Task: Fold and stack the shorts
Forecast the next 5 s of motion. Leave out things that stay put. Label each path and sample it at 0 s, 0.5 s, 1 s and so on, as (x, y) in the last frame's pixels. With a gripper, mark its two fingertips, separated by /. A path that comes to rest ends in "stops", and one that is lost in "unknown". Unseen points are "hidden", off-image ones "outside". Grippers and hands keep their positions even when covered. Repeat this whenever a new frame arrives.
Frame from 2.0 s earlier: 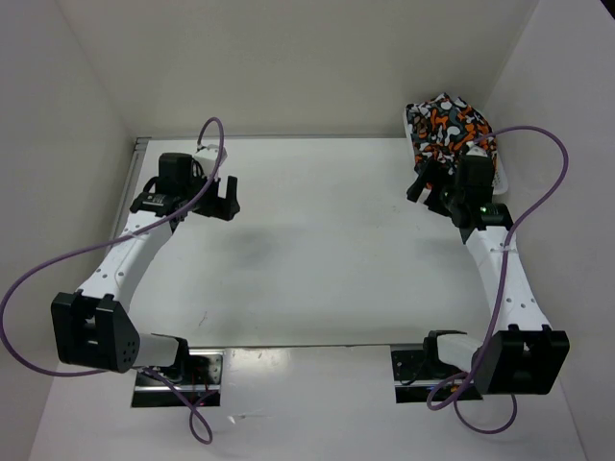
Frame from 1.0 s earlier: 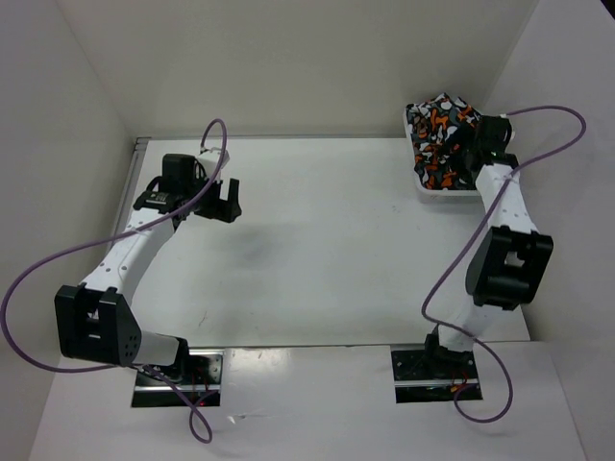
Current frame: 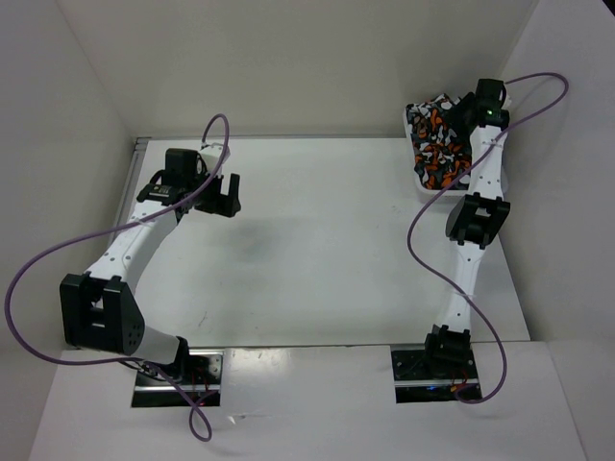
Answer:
orange camouflage shorts: (448, 141) (447, 141) (442, 128) (428, 123) (401, 145) (375, 237) (343, 279) (339, 283) (339, 283) (339, 278) (324, 254)
robot's left gripper: (212, 199)/(240, 207) (212, 199)/(240, 207) (209, 195)/(238, 203) (210, 192)/(239, 200) (206, 189)/(235, 198) (204, 183)/(233, 193) (233, 207)/(257, 220) (269, 272)/(283, 293) (284, 278)/(297, 301) (297, 261)/(297, 261) (291, 235)/(291, 235)
robot's right gripper: (445, 124)/(460, 139) (450, 130)/(450, 130) (452, 85)/(452, 85) (458, 75)/(458, 75) (442, 108)/(442, 108) (387, 163)/(387, 163) (349, 193)/(363, 197) (367, 232)/(390, 243) (371, 254)/(387, 273) (377, 268)/(387, 289) (375, 272)/(375, 273)

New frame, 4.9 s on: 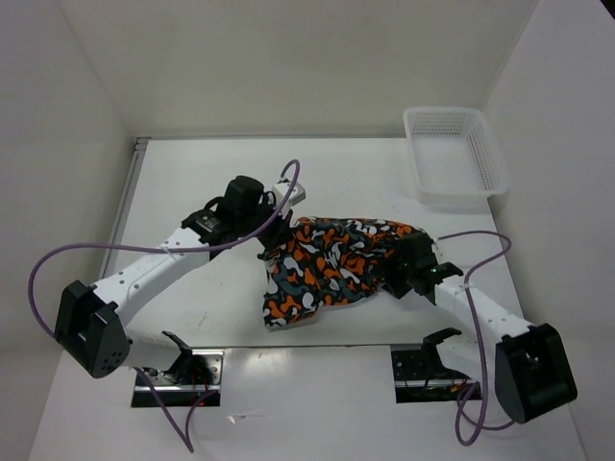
orange camouflage shorts: (332, 265) (295, 208) (286, 193) (291, 225) (291, 224) (292, 222) (288, 203) (294, 219) (297, 229) (297, 230) (293, 219)
robot's left gripper: (293, 237)/(293, 237) (252, 171)/(252, 171) (208, 167)/(233, 175) (205, 229)/(222, 234) (197, 265)/(223, 270) (201, 258)/(211, 258) (199, 216)/(199, 216) (177, 230)/(184, 230) (176, 261)/(202, 258) (189, 288)/(215, 285) (204, 268)/(204, 268)
robot's right gripper: (373, 270)/(383, 285) (357, 188)/(357, 188) (348, 232)/(356, 236) (350, 257)/(369, 269) (357, 277)/(375, 294) (352, 280)/(368, 294) (346, 241)/(346, 241) (359, 268)/(361, 269) (356, 267)/(375, 287) (360, 280)/(376, 300) (364, 270)/(364, 270)

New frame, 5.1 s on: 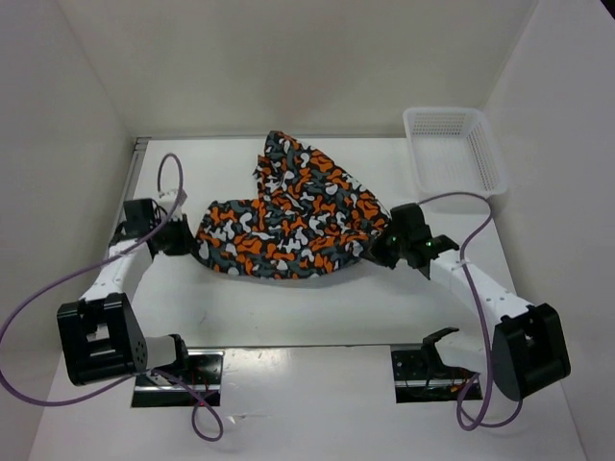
orange camouflage shorts: (292, 216) (267, 161) (240, 152) (248, 221) (274, 263) (272, 262) (273, 261) (272, 255) (271, 240) (276, 219) (283, 182)
robot's left gripper: (199, 246)/(199, 246) (154, 116)/(154, 116) (65, 16)/(65, 16) (142, 92)/(142, 92) (194, 172)/(194, 172) (194, 201)/(206, 200) (207, 205)/(207, 205) (196, 189)/(196, 189) (191, 144)/(191, 144) (193, 131)/(193, 131) (189, 104)/(189, 104)
robot's right gripper: (362, 253)/(362, 253) (361, 151)/(361, 151) (399, 151)/(399, 151) (365, 195)/(365, 195) (342, 214)/(342, 214) (343, 203)/(343, 203) (345, 207)/(345, 207) (350, 205)/(350, 205) (363, 186)/(363, 186) (359, 179)/(359, 179) (356, 128)/(356, 128)

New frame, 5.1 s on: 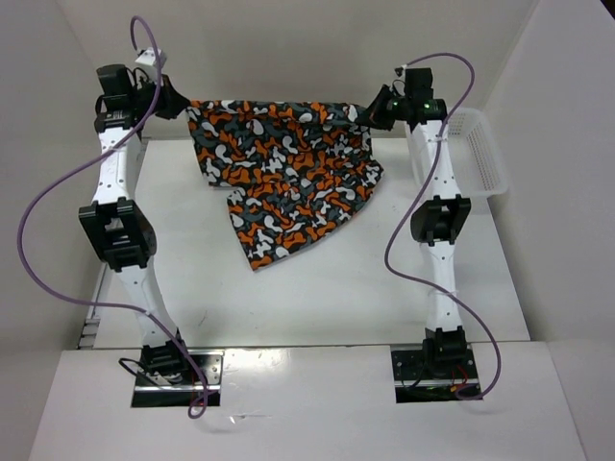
orange camouflage shorts: (285, 172) (300, 186) (314, 196) (328, 200) (332, 200) (331, 200) (326, 200) (296, 211) (290, 216) stops
robot's left gripper: (190, 101)/(190, 101) (228, 152)/(228, 152) (231, 205)/(231, 205) (233, 217)/(233, 217) (236, 223)/(252, 230) (250, 237)/(269, 245) (248, 229)/(248, 229) (215, 232)/(215, 232) (199, 226)/(221, 228) (211, 234)/(226, 235) (216, 224)/(216, 224)
robot's right gripper: (356, 122)/(356, 122) (368, 140)/(368, 140) (382, 144)/(382, 144) (398, 146)/(398, 146) (388, 154)/(388, 154) (388, 155)/(388, 155) (382, 159)/(382, 159) (365, 209)/(365, 209) (355, 212)/(355, 212) stops

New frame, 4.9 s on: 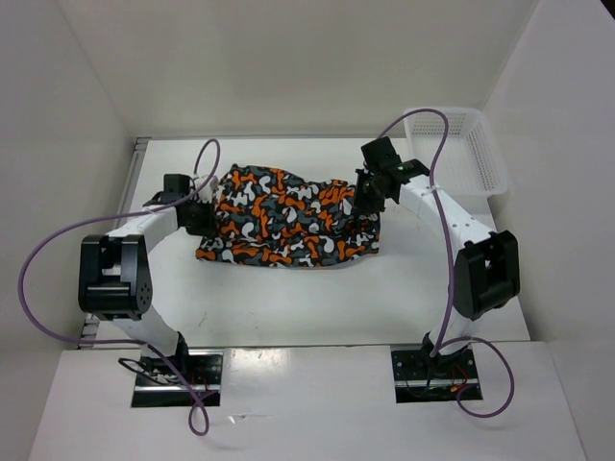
orange camouflage shorts: (287, 219) (283, 225) (278, 236) (278, 245) (278, 245) (278, 245) (278, 245) (279, 244) (288, 240) (302, 235) (283, 234)
robot's left gripper: (218, 232)/(218, 232) (196, 199)/(196, 199) (200, 251)/(200, 251) (186, 242)/(206, 244) (220, 237)/(224, 237) (219, 231)/(223, 232) (220, 236)/(226, 237) (220, 233)/(232, 234) (211, 231)/(226, 232) (217, 232)/(226, 233) (230, 232)/(235, 232)
robot's right gripper: (353, 212)/(353, 212) (358, 206)/(358, 206) (367, 268)/(367, 268) (355, 229)/(375, 239) (356, 233)/(356, 233) (353, 208)/(377, 222) (364, 248)/(384, 266) (363, 251)/(373, 264) (379, 250)/(379, 250) (392, 230)/(392, 230) (318, 211)/(318, 211)

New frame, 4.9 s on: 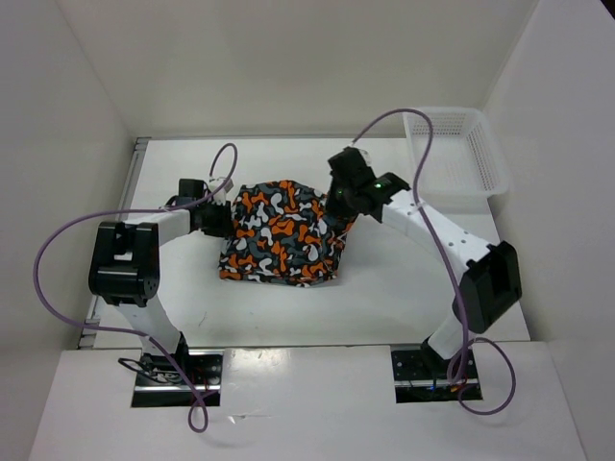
orange camouflage shorts: (285, 232) (269, 242) (261, 247) (263, 242) (270, 239) (272, 238) (272, 238) (276, 238) (273, 237) (267, 238) (267, 238)
robot's left gripper: (230, 232)/(235, 232) (231, 232)/(235, 233) (231, 233)/(235, 233) (223, 234)/(229, 235) (199, 219)/(219, 220) (248, 211)/(250, 212) (246, 227)/(266, 234) (253, 219)/(253, 219) (244, 219)/(244, 219) (232, 233)/(232, 233) (217, 213)/(224, 215)
robot's right gripper: (327, 210)/(327, 210) (265, 221)/(265, 221) (239, 222)/(239, 222) (220, 209)/(245, 205) (248, 198)/(271, 194) (333, 223)/(341, 224) (322, 226)/(334, 228) (323, 233)/(335, 235) (323, 233)/(335, 235) (328, 238)/(340, 240) (320, 241)/(327, 242)

